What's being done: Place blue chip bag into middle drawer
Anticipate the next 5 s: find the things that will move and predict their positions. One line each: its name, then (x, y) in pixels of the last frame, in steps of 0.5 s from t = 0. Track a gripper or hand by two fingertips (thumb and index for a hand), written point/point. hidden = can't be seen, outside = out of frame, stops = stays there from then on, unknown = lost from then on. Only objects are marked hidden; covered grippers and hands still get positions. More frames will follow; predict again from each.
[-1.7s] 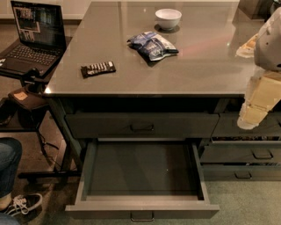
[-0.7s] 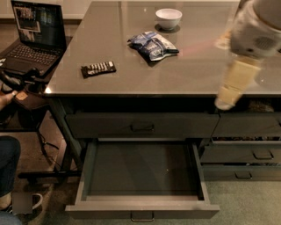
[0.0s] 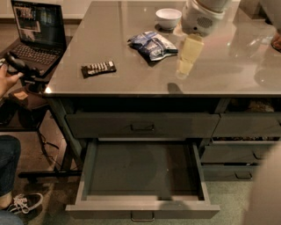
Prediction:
black VR controller: (14, 65) hidden hidden (2, 157) hidden (5, 145) (3, 152) (3, 157) (4, 158) (4, 162) (4, 165)
robot gripper: (181, 77)/(175, 33) (171, 66)/(167, 23) (173, 58)/(175, 17) (180, 52)/(192, 12) (182, 50)/(196, 10) (174, 52)/(188, 14) (166, 52)/(181, 16) (158, 52)/(174, 19) (155, 55)/(172, 22) (154, 57)/(171, 24) (153, 59)/(170, 27)
human hand: (5, 66)/(22, 74) outside outside outside outside outside outside outside outside outside (0, 169)/(12, 178)

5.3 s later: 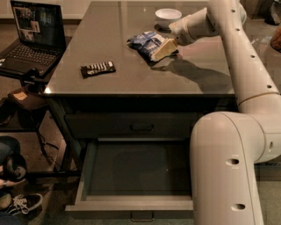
blue chip bag: (153, 46) (151, 46) (149, 47) (146, 47) (145, 44) (158, 37) (178, 12) (185, 6) (182, 11) (199, 17) (212, 43)
black VR controller: (13, 169) (14, 163) (9, 163) hidden hidden hidden hidden hidden hidden hidden hidden
robot gripper: (151, 59)/(169, 27) (148, 66)/(162, 37) (148, 65)/(160, 39) (148, 62)/(156, 44) (151, 54)/(155, 48) (165, 48)/(168, 41) (187, 25)/(191, 16) (193, 16)/(197, 9) (191, 23)/(195, 13) (207, 27)/(212, 19) (221, 57)/(227, 44)
human hand: (2, 168)/(23, 181) (5, 163)/(23, 175) (0, 164)/(12, 177) outside outside outside outside outside outside outside outside

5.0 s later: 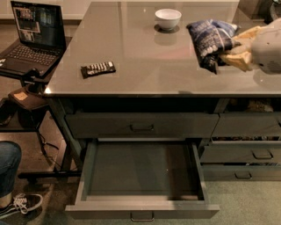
blue chip bag: (212, 43) (200, 62) (189, 80) (183, 99) (180, 110) (182, 131) (184, 152) (180, 164) (177, 167) (174, 169) (170, 169)
robot gripper: (221, 57)/(227, 44) (208, 78)/(213, 65) (194, 99)/(198, 87) (187, 116)/(192, 105) (183, 127)/(188, 116) (184, 148)/(189, 138) (184, 170)/(189, 160) (180, 179)/(185, 170) (177, 181)/(182, 172) (174, 182)/(179, 173) (171, 181)/(175, 173)

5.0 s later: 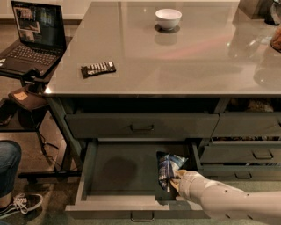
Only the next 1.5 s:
blue chip bag: (170, 169) (166, 170) (161, 171) (159, 171)
robot gripper: (171, 181)/(175, 173) (167, 182)/(171, 174) (163, 181)/(167, 175) (161, 181)/(166, 175)

